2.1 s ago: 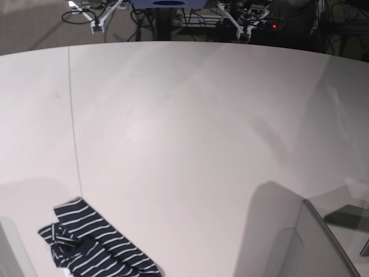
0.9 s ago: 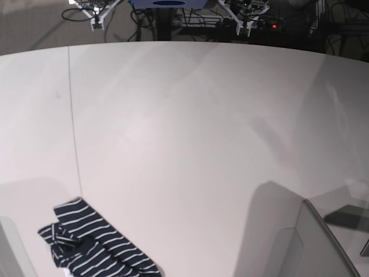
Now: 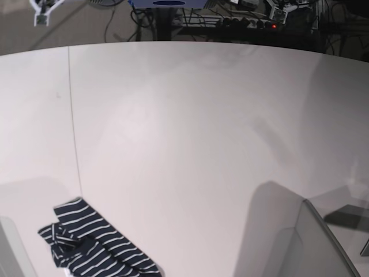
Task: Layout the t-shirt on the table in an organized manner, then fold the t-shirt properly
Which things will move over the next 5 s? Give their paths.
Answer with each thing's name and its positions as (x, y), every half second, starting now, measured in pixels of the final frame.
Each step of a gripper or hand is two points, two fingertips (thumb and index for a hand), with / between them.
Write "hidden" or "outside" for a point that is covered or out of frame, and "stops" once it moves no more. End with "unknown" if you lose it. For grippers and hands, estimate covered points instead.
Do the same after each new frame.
robot's left gripper: (269, 14)/(269, 14) (286, 97)/(286, 97) (294, 109)/(294, 109) (289, 114)/(289, 114) (201, 172)/(201, 172) (196, 196)/(196, 196) (237, 160)/(237, 160) (244, 46)/(244, 45) outside outside outside
robot's right gripper: (59, 9)/(59, 9) (48, 150)/(48, 150) (76, 221)/(60, 216) (84, 210)/(67, 202) (71, 209)/(54, 201) (64, 207)/(49, 200) (27, 178)/(26, 178) (36, 77)/(36, 77) (69, 3)/(69, 3) outside outside

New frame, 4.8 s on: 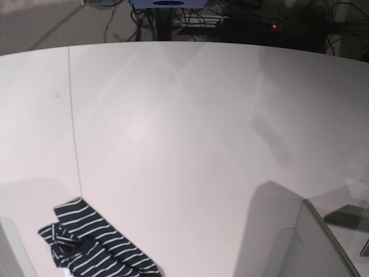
navy white-striped t-shirt: (96, 249) (96, 249) (96, 249) (96, 249) (96, 249) (96, 249) (96, 245) (96, 226) (97, 207) (97, 195) (97, 195)
human hand: outside outside outside outside outside outside (58, 162)/(60, 168) (74, 144)/(77, 151) (91, 126)/(95, 133) (25, 47)/(24, 54) outside
robot's left gripper: outside outside (224, 23)/(224, 23) (223, 36)/(223, 36) (223, 10)/(223, 10) (223, 19)/(223, 19) stops
robot's right gripper: outside (125, 6)/(125, 6) (124, 26)/(123, 26) (124, 18)/(123, 18) stops

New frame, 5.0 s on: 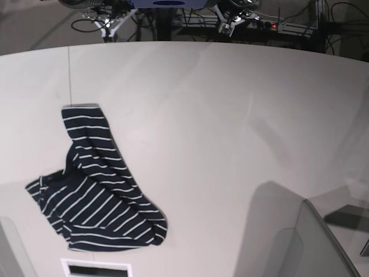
robot's left gripper: (223, 20)/(223, 20) (223, 20)/(223, 20) (223, 20)/(223, 20) (223, 20)/(223, 20) (223, 19)/(223, 19) (237, 23)/(237, 23) (223, 21)/(223, 21) (228, 10)/(228, 10) outside (306, 39)/(305, 39) (288, 126)/(288, 126)
robot's right gripper: (124, 19)/(123, 19) (124, 19)/(123, 19) (124, 19)/(123, 19) (124, 19)/(123, 19) (124, 19)/(123, 19) (124, 19)/(123, 19) (128, 20)/(128, 20) (127, 10)/(127, 10) outside (50, 50)/(49, 50) (64, 184)/(49, 181)

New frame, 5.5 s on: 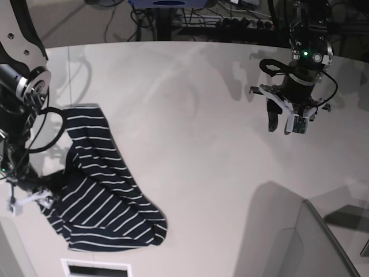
navy white-striped t-shirt: (97, 195) (101, 194) (106, 194) (113, 191) (128, 177) (137, 169) (137, 169) (132, 171) (93, 169) (67, 163) (65, 162)
robot's left gripper: (284, 130)/(271, 127) (283, 131)/(272, 129) (285, 131)/(273, 129) (305, 135)/(293, 133) (305, 134)/(294, 132) (333, 107)/(332, 107) (331, 100)/(330, 100) (329, 98)/(328, 98) (329, 93)/(328, 93) stops
robot's right gripper: (57, 208)/(36, 195) (56, 203)/(55, 203) (120, 224)/(119, 224) (201, 181)/(200, 181) (228, 141)/(207, 152) (99, 170)/(77, 163) (106, 159)/(95, 155) (104, 199)/(103, 199) outside outside (59, 167)/(30, 167)

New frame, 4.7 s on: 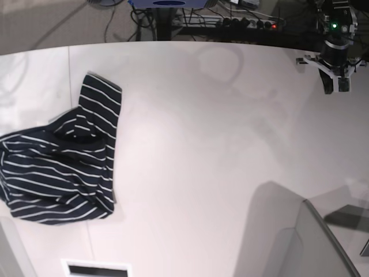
navy white-striped t-shirt: (65, 162) (65, 162) (65, 162) (65, 162) (65, 162) (65, 162) (64, 157) (62, 154) stops
robot's left gripper: (327, 90)/(327, 90) (327, 91)/(327, 91) (327, 91)/(326, 91) (326, 87)/(325, 87) (326, 88)/(326, 88) (326, 90)/(326, 90) (326, 90)/(326, 90) (326, 94)/(326, 94) (325, 89)/(325, 89) (327, 88)/(326, 88) (298, 90)/(297, 90)
robot's right gripper: outside (69, 165)/(44, 156) (63, 161)/(50, 140) (66, 157)/(56, 135) (42, 153)/(38, 139) (42, 155)/(41, 153) (30, 156)/(29, 155) (39, 150)/(34, 131) (66, 140)/(63, 121) (47, 145)/(47, 132) (41, 157)/(41, 156)

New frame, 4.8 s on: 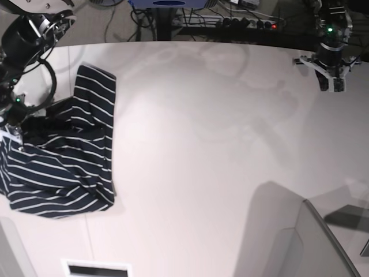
navy white-striped t-shirt: (62, 154) (61, 153) (57, 151) (56, 149) (56, 147) (56, 146) (56, 147) (56, 147) (51, 141) (48, 138) (49, 137)
robot's left gripper: (323, 87)/(322, 87) (284, 91)/(284, 90) (289, 91)/(289, 91) (290, 92)/(289, 92) (290, 89)/(289, 89) (290, 90)/(289, 90) (289, 90)/(289, 90) (216, 104)/(215, 103) (86, 97)/(86, 97) (97, 96)/(97, 96) (128, 102)/(128, 102)
robot's right gripper: (42, 146)/(42, 145) (24, 164)/(24, 163) outside outside (5, 128)/(5, 105) (11, 134)/(14, 111) (14, 125)/(15, 124) outside outside outside outside

